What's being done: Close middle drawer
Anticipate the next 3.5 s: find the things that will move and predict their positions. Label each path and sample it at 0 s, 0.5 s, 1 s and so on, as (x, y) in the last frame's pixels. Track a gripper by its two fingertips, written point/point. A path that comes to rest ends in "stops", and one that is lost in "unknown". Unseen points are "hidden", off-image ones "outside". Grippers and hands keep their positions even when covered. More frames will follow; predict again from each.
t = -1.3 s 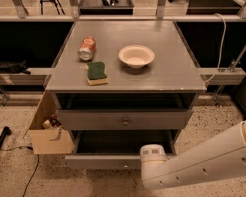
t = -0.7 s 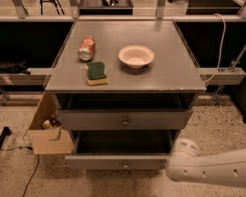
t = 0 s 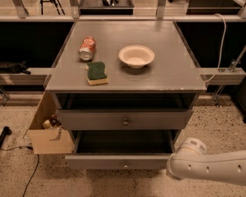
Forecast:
gray drawer with metal knob: (125, 151) (125, 151) (125, 151) (125, 151) (125, 151) (125, 151) (125, 151) (125, 143)
robot gripper: (169, 175)/(168, 169) (166, 174)/(165, 168) (165, 173)/(165, 168) (153, 171)/(153, 167) (148, 170)/(148, 166) (148, 170)/(148, 166) (148, 170)/(148, 166) (146, 181)/(146, 177)

